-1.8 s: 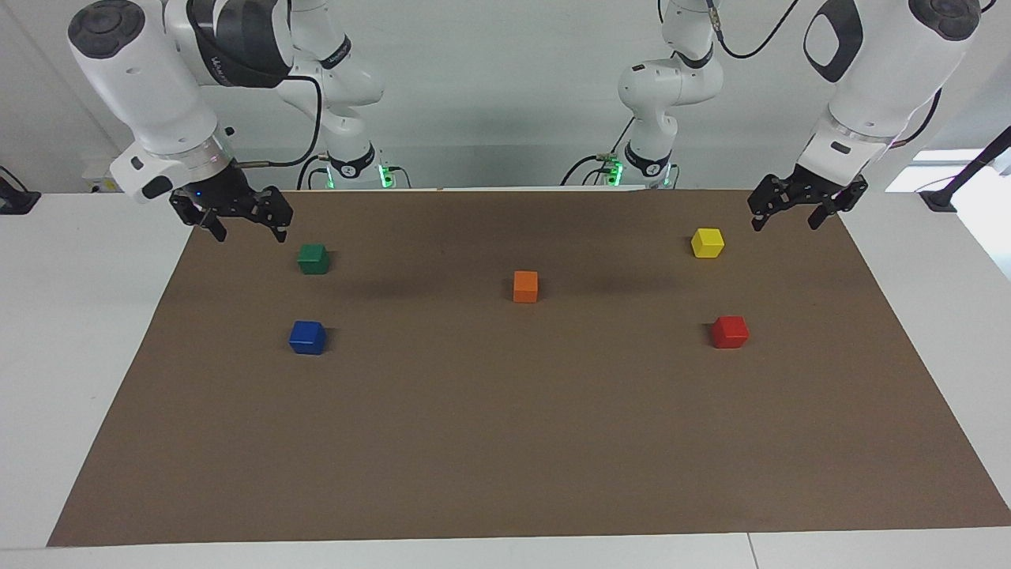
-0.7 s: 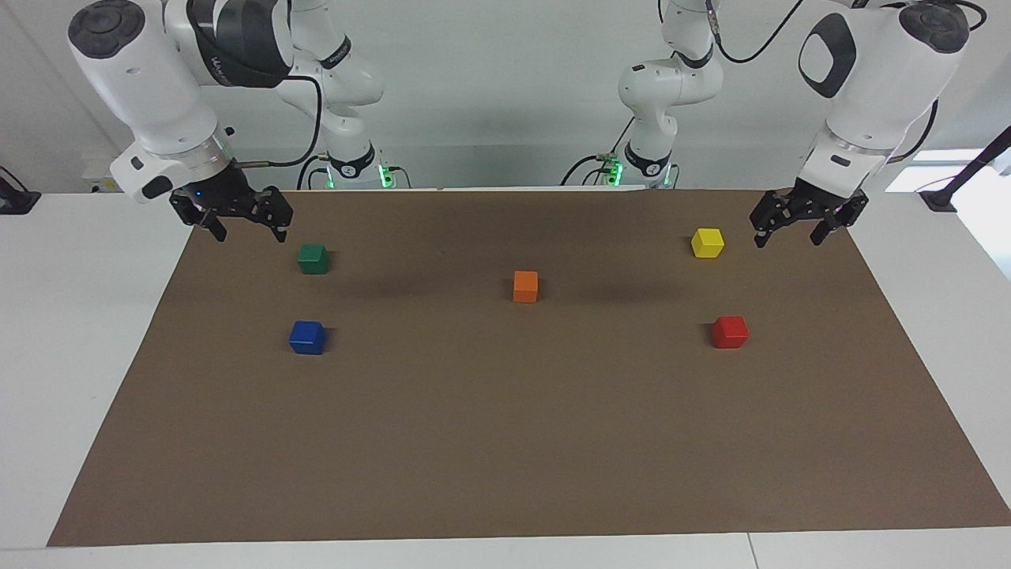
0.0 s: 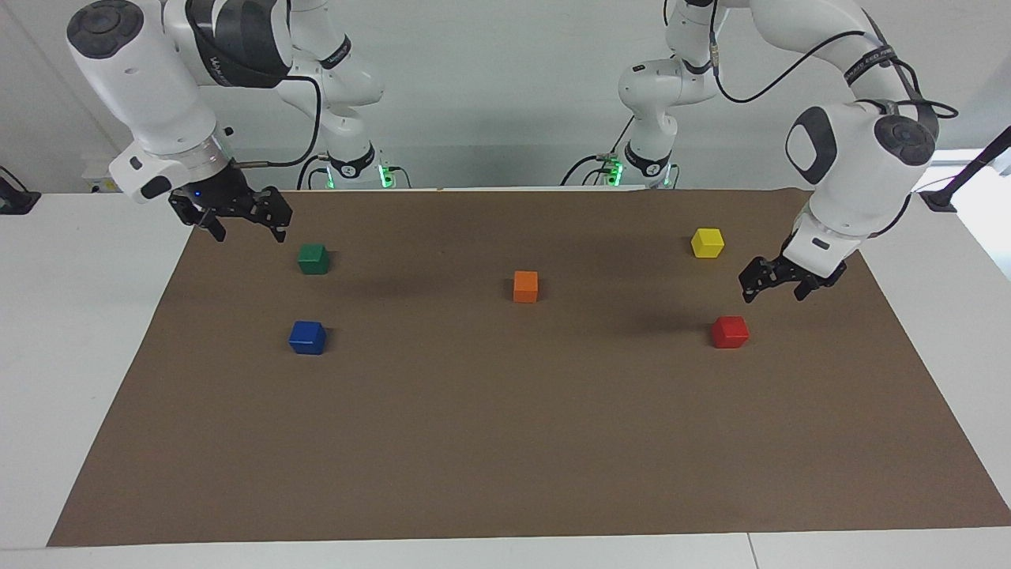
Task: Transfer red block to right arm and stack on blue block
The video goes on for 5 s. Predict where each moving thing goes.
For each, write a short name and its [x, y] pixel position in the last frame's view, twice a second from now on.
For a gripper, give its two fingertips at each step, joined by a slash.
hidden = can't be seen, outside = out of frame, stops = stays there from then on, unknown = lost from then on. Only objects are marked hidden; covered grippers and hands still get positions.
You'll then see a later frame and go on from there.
red block: [728, 332] [728, 332] [728, 332] [725, 327] [696, 293] [643, 229] [609, 189] [574, 192] [532, 200] [528, 207] [525, 210]
robot's left gripper: [743, 319]/[788, 315] [725, 326]/[767, 323] [712, 334]/[752, 331] [720, 337]/[743, 333] [697, 309]/[711, 297] [632, 243]/[638, 222] [607, 200]/[607, 174] [560, 217]/[554, 189] [537, 220]/[530, 193] [531, 225]/[524, 200] [531, 230]/[522, 205]
robot's right gripper: [217, 236]/[273, 237] [286, 242]/[331, 228] [375, 251]/[394, 226] [423, 252]/[419, 221] [470, 244]/[444, 215] [514, 241]/[484, 215] [530, 235]/[498, 209] [537, 231]/[506, 205] [538, 232]/[507, 207] [541, 234]/[511, 208] [544, 234]/[528, 217]

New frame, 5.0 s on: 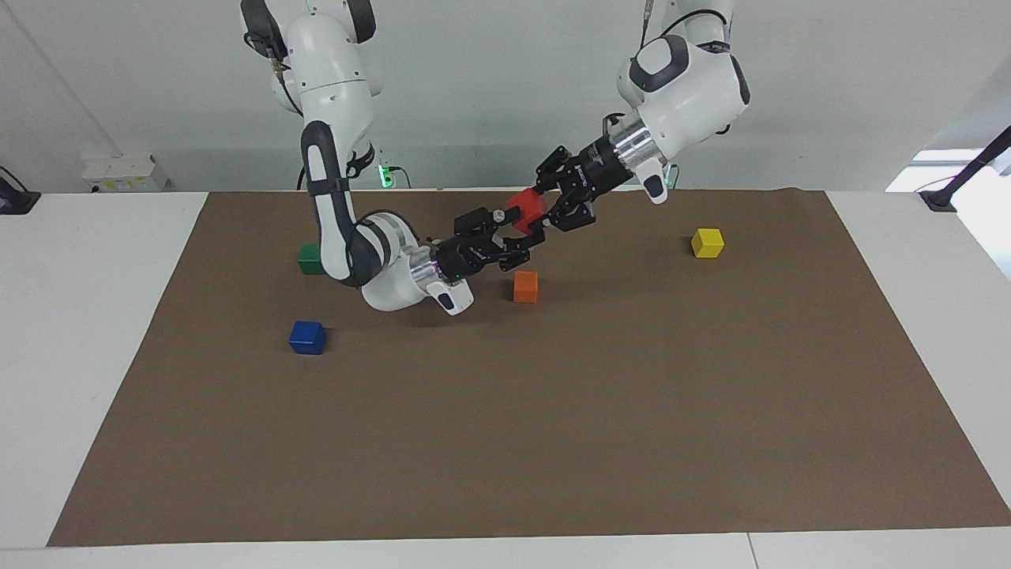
red block: [525, 210] [527, 215] [530, 219] [524, 220] [471, 194] [409, 190] [344, 206] [295, 237] [283, 281] [290, 304] [286, 315]
robot's left gripper: [531, 230]/[522, 205] [533, 231]/[523, 207] [558, 229]/[539, 187] [639, 252]/[616, 215] [691, 270]/[692, 241] [706, 255]/[737, 235] [725, 243]/[768, 229] [737, 250]/[782, 236] [736, 246]/[782, 234] [733, 242]/[779, 231] [733, 237]/[781, 226]
robot's right gripper: [544, 234]/[528, 217] [546, 236]/[530, 218] [546, 246]/[533, 228] [536, 245]/[527, 227] [476, 223]/[481, 202] [405, 219]/[421, 203] [310, 229]/[335, 220] [264, 258]/[295, 255] [266, 300]/[297, 297] [276, 322]/[306, 319] [270, 329]/[298, 327]

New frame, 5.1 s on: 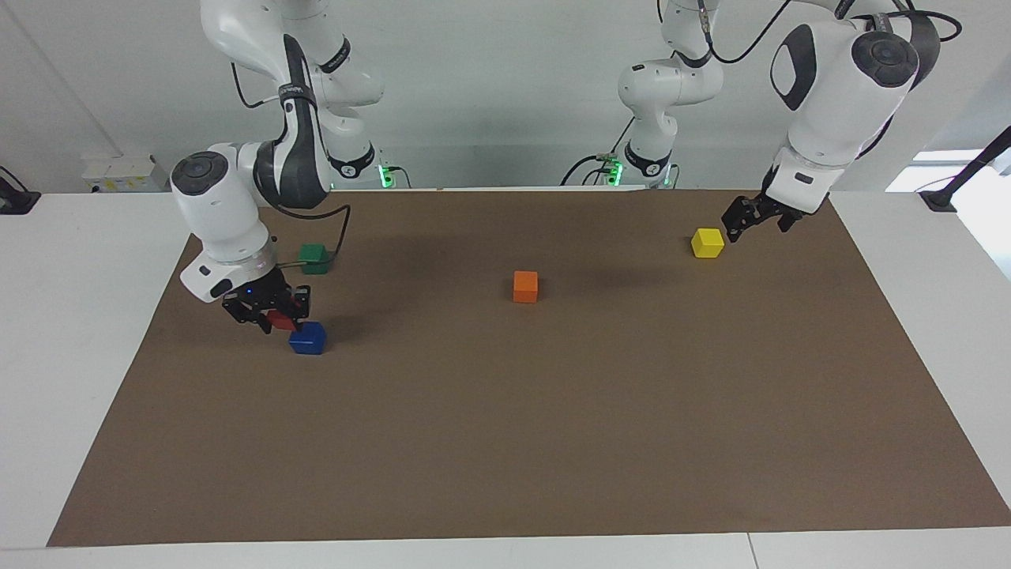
robot's right gripper: [269, 331]/[297, 328] [274, 343]/[302, 341] [276, 343]/[303, 341] [279, 341]/[306, 339] [287, 341]/[314, 339] [285, 341]/[312, 339] [282, 341]/[309, 339] [282, 341]/[309, 339] [270, 338]/[317, 335] [261, 318]/[310, 315] [247, 240]/[301, 237]

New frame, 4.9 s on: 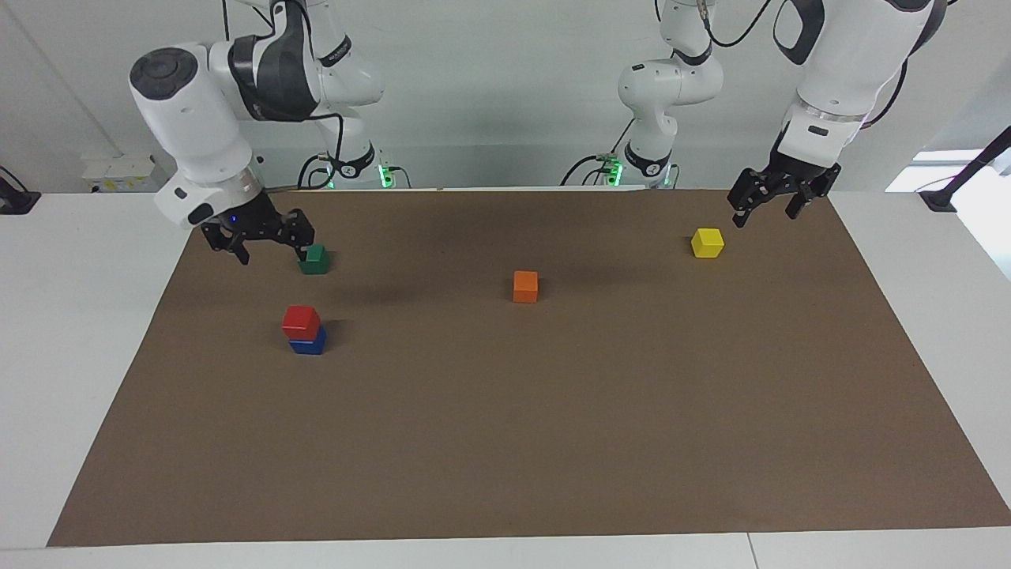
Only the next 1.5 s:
robot's right gripper: [247, 262]/[301, 260] [237, 211]/[292, 209] stops

